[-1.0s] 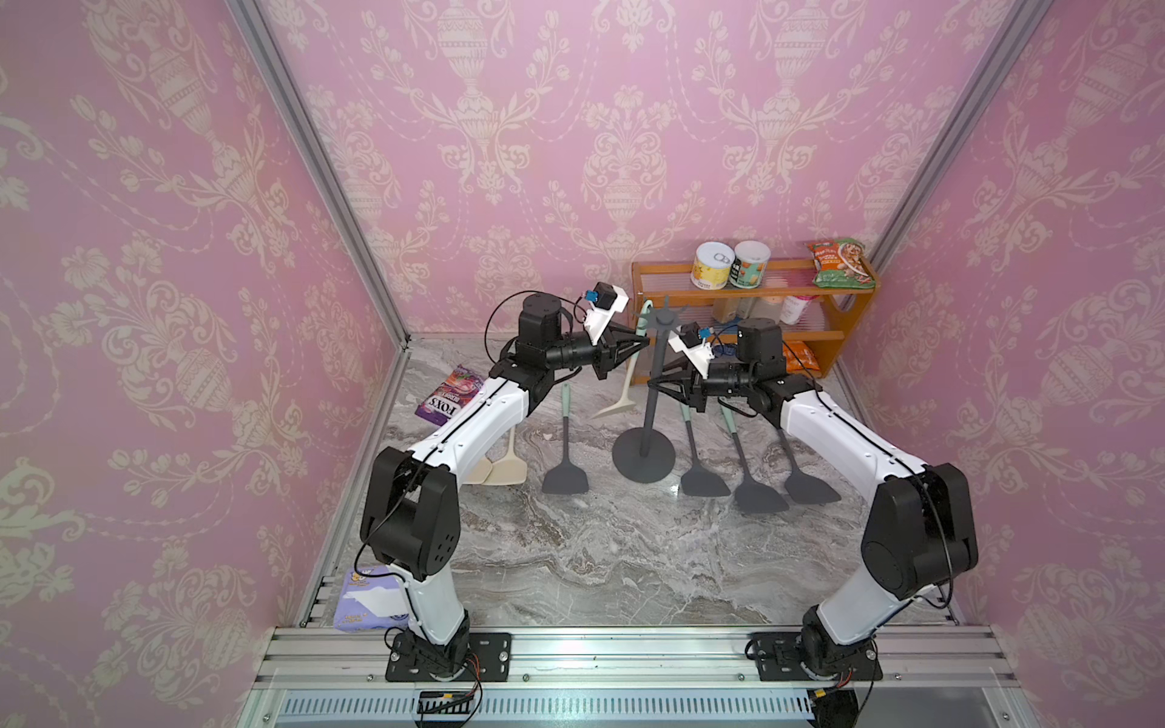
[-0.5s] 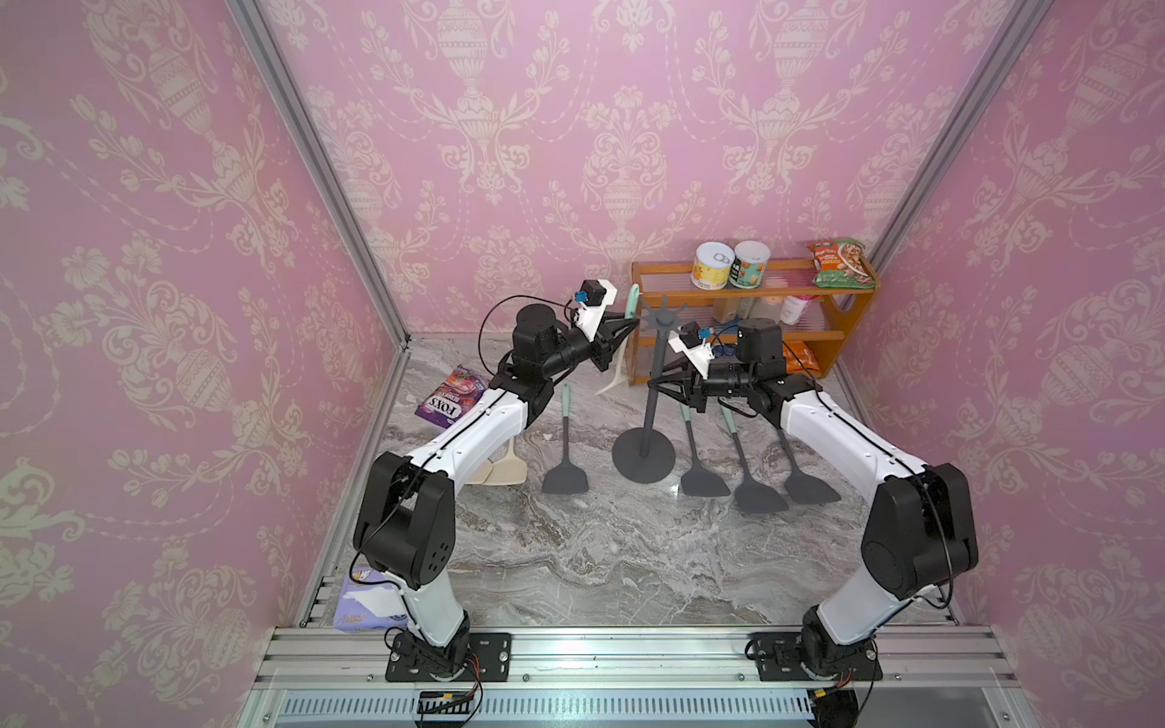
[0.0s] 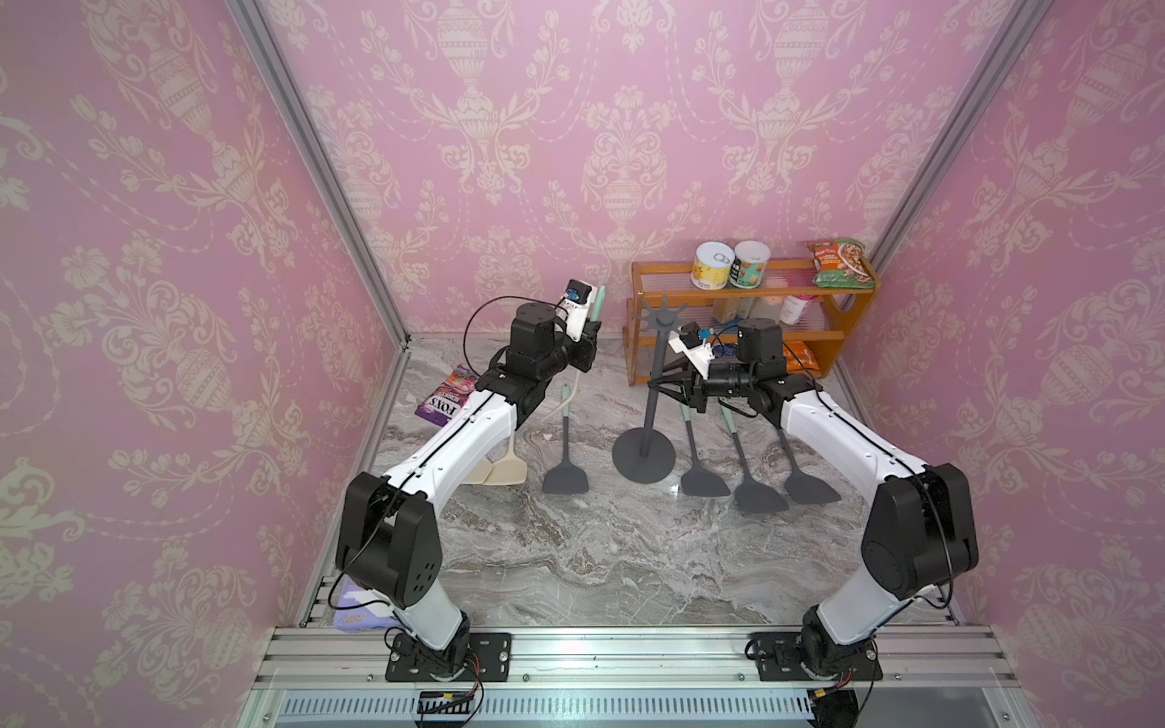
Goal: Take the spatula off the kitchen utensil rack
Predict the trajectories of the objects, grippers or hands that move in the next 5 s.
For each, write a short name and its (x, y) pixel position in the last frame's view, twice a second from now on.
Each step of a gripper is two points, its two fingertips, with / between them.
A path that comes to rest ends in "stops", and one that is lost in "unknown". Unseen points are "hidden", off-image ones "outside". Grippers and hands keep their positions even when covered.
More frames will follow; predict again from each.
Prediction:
cream spatula with mint handle: (579, 359) (532, 383) (520, 400) (528, 416) (530, 427) stops
robot's left gripper: (594, 322)/(599, 324) (522, 319)/(528, 319) (507, 344)/(512, 344) (520, 371)/(525, 371) (521, 378)/(526, 378) (520, 373)/(525, 373) (517, 382)/(528, 383) (512, 388)/(542, 388) (503, 372)/(544, 363) (492, 331)/(539, 321) (417, 412)/(468, 400)
robot's right gripper: (649, 385)/(652, 377) (649, 385)/(652, 377) (650, 385)/(652, 378) (651, 386)/(653, 379) (651, 386)/(653, 379) (651, 387)/(653, 379) (651, 387)/(653, 379) (651, 387)/(653, 379) (651, 387)/(654, 379) (657, 423)/(669, 401) (751, 422)/(798, 422)

